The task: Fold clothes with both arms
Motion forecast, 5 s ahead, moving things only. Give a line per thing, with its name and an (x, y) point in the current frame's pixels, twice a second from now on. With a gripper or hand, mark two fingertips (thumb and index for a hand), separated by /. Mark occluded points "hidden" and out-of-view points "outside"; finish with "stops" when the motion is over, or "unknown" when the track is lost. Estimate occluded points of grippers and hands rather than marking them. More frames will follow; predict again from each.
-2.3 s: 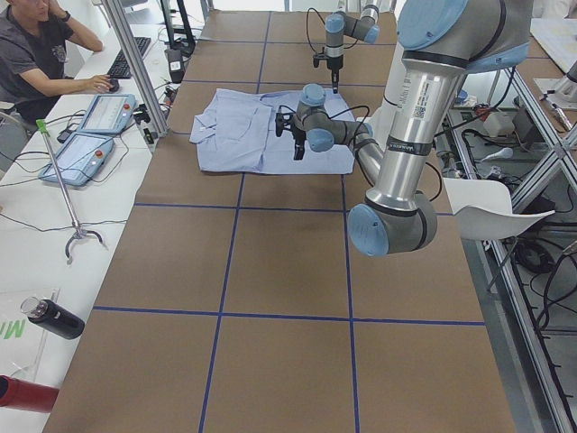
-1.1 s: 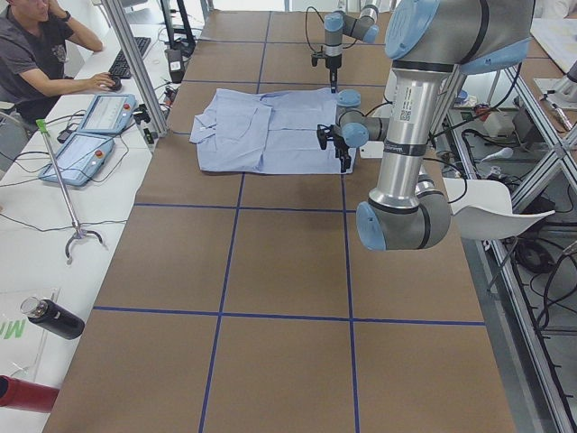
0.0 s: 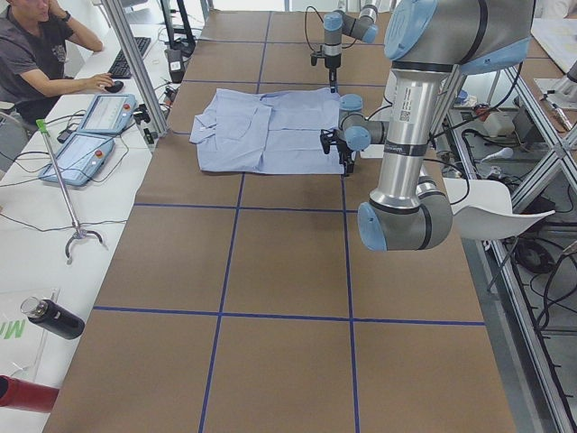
light blue shirt: (271, 132) (271, 132) (271, 132) (271, 132) (271, 132) (267, 131) (257, 130) (248, 129) (243, 129) (238, 129) (234, 129)
robot's left gripper: (346, 176)/(342, 164) (347, 176)/(343, 166) (346, 173)/(345, 169) (346, 170)/(345, 169) (346, 164)/(345, 164) (330, 154)/(330, 154) (300, 145)/(300, 144) (272, 144)/(272, 143) (251, 142)/(251, 142) (228, 142)/(228, 142) (208, 149)/(208, 148)
robot's right gripper: (333, 93)/(333, 93) (333, 93)/(333, 93) (332, 93)/(332, 93) (332, 92)/(332, 92) (327, 87)/(327, 87) (319, 82)/(319, 82) (299, 77)/(299, 77) (266, 65)/(266, 65) (247, 62)/(247, 62) (232, 67)/(232, 67) (219, 71)/(219, 71)

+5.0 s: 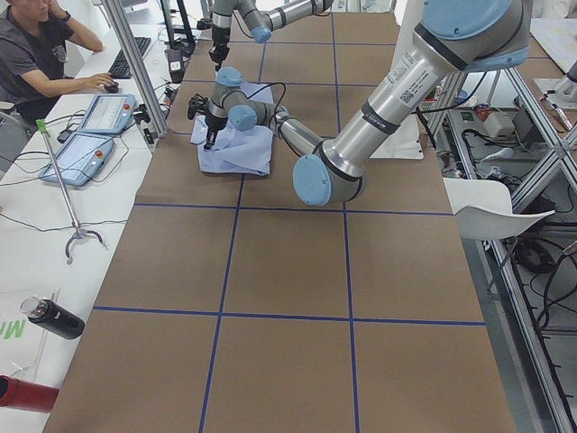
light blue shirt: (234, 129) (233, 130) (233, 130) (234, 131) (234, 131) (234, 132) (234, 132) (234, 132) (234, 131) (238, 129) (262, 120)
robot's left gripper: (208, 149)/(208, 148) (207, 156)/(207, 155) (215, 156)/(215, 156) (218, 161)/(218, 160) (208, 164)/(210, 155) (203, 164)/(207, 149) (203, 162)/(207, 147) stops
robot's right gripper: (218, 71)/(218, 71) (218, 74)/(218, 74) (221, 76)/(221, 76) (225, 79)/(225, 79) (224, 80)/(229, 78) (241, 82)/(248, 78) (259, 88)/(265, 83) (261, 93)/(267, 87) (263, 93)/(265, 90) (273, 86)/(273, 86) (300, 78)/(300, 78)

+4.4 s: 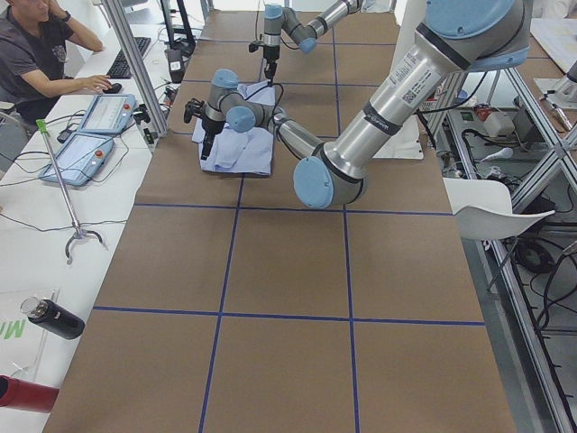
light blue shirt: (235, 130) (260, 121) (284, 113) (304, 110) (312, 108) stops
robot's left gripper: (204, 159)/(207, 144) (204, 159)/(207, 143) (205, 159)/(208, 143) (206, 157)/(209, 141) (217, 154)/(220, 138) (258, 145)/(260, 127) (293, 142)/(290, 127) (295, 151)/(291, 138) (297, 154)/(294, 141) (298, 155)/(295, 143) (297, 150)/(296, 143)
robot's right gripper: (270, 87)/(271, 87) (296, 78)/(296, 78) (330, 77)/(330, 77) (356, 78)/(356, 78) (361, 76)/(362, 74) (337, 72)/(340, 68) (309, 62)/(313, 62) (305, 61)/(309, 61) stops

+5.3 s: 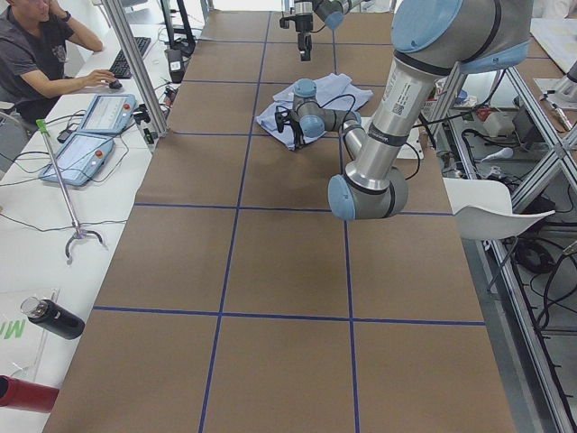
light blue shirt: (313, 109) (310, 110) (297, 117) (283, 124) (279, 126) (275, 126) stops
black computer mouse: (114, 84) (110, 85) (107, 84) (105, 84) (104, 85) (103, 86) (103, 87) (105, 86) (107, 86) (110, 87) (113, 87)
hand on the right: (108, 77)/(117, 79) (107, 76)/(116, 79) (104, 73)/(113, 78) (101, 70)/(110, 78) (99, 72)/(107, 77) (97, 74)/(104, 77) (96, 77)/(102, 77) (100, 78)/(109, 81) (103, 80)/(114, 85) stops
robot's left gripper: (297, 148)/(296, 143) (290, 145)/(290, 145) (261, 148)/(261, 148) (231, 143)/(231, 143) (215, 138)/(215, 138) (210, 139)/(209, 131) (213, 156)/(213, 135) (226, 168)/(227, 146) stops
robot's right gripper: (304, 62)/(308, 62) (302, 59)/(306, 59) (297, 55)/(302, 55) (295, 54)/(300, 55) (294, 54)/(299, 54) (292, 57)/(296, 57) (285, 77)/(288, 72) (273, 104)/(275, 93) (262, 128)/(263, 112) (267, 133)/(267, 117) (271, 135)/(270, 119)

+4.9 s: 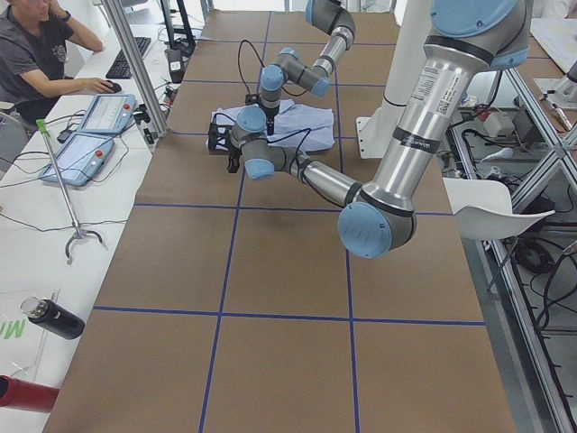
robot's right gripper: (270, 135)/(269, 118) (272, 135)/(271, 119) (273, 135)/(272, 119) (274, 130)/(273, 119) (276, 125)/(275, 115) (277, 123)/(276, 115) (277, 116)/(277, 116) (277, 100)/(277, 100) (281, 95)/(281, 95) (280, 96)/(278, 89) (277, 100)/(273, 88)

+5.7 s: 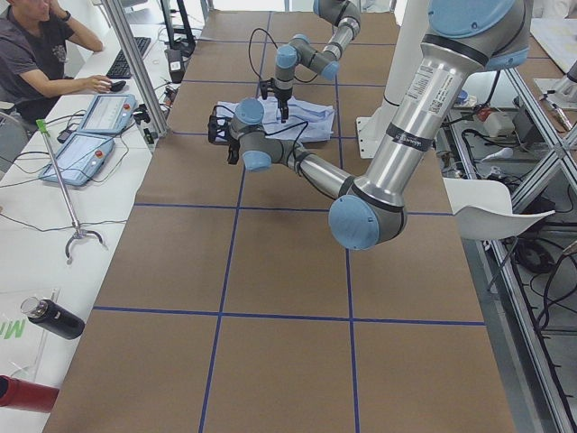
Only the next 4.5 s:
robot's left gripper: (230, 160)/(231, 138) (230, 159)/(231, 137) (230, 158)/(232, 137) (232, 158)/(234, 136) (232, 153)/(233, 131) (232, 148)/(233, 126) (232, 148)/(233, 126) (231, 146)/(232, 124) (231, 142)/(232, 119) (231, 138)/(232, 116)
robot's right gripper: (283, 123)/(280, 109) (286, 121)/(284, 106) (287, 118)/(284, 104) (284, 110)/(281, 95) (286, 88)/(282, 74) (280, 86)/(276, 72) (260, 101)/(255, 89) (251, 112)/(246, 99) stops

